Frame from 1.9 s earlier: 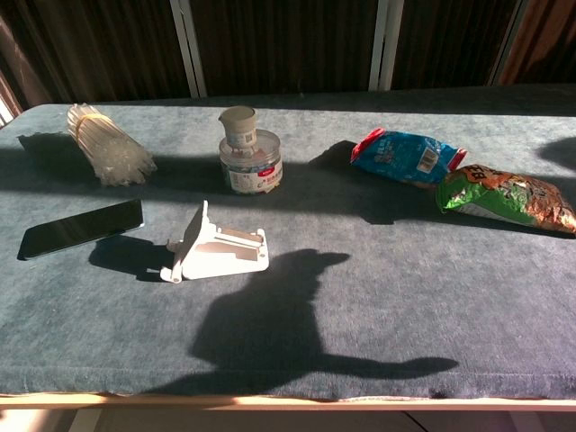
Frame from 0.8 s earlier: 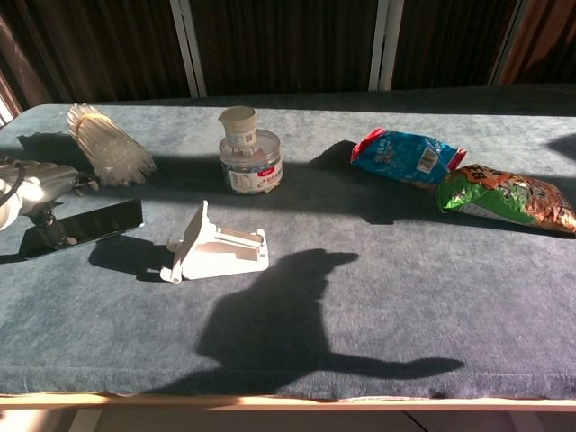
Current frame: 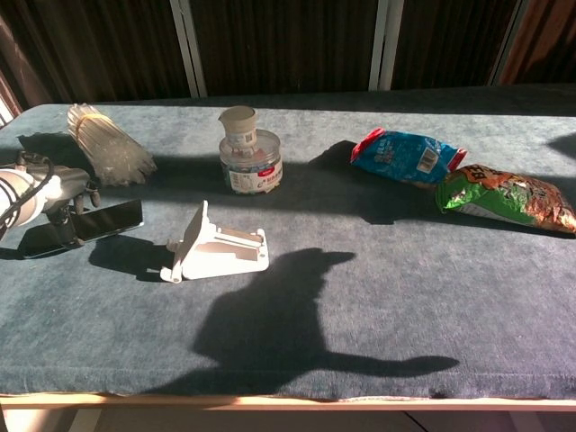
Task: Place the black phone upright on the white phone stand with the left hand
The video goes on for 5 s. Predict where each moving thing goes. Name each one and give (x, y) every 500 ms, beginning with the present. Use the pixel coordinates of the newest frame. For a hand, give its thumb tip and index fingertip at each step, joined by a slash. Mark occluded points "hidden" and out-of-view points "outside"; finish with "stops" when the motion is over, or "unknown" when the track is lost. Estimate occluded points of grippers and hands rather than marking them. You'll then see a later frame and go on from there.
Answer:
black phone with blue back: (83, 229) (87, 227) (91, 222) (98, 220) (110, 219) (98, 211) (76, 175) (7, 85) (98, 184) (152, 180) (181, 182)
left robot hand: (83, 244)/(97, 206) (89, 243)/(104, 206) (96, 236)/(105, 202) (102, 233)/(111, 201) (107, 231)/(115, 202) (92, 222)/(101, 195) (68, 189)/(86, 176) outside (90, 227)/(34, 247) (140, 215)/(92, 230) (168, 213)/(125, 224)

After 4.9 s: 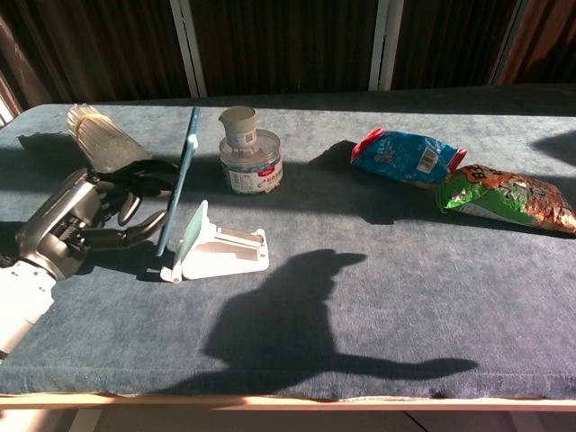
black phone with blue back: (178, 182) (191, 183) (200, 194) (208, 203) stops
left robot hand: (166, 213)/(121, 224) (179, 211)/(138, 223) (187, 220)/(145, 233) (193, 227)/(152, 239) (181, 214)/(157, 237) (180, 213)/(160, 236) (165, 201)/(143, 220) (160, 152)/(135, 170) (200, 140)/(176, 152) (223, 157)/(222, 99) (232, 165)/(245, 132)

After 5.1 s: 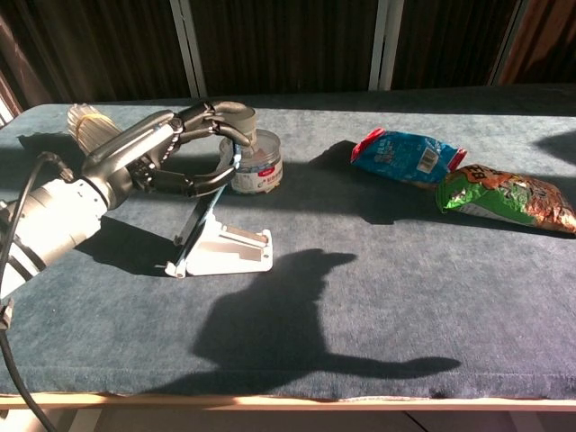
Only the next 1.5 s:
left robot hand: (234, 167)/(249, 144) (225, 165)/(239, 138) (170, 160)/(186, 85) (10, 203)/(40, 107)

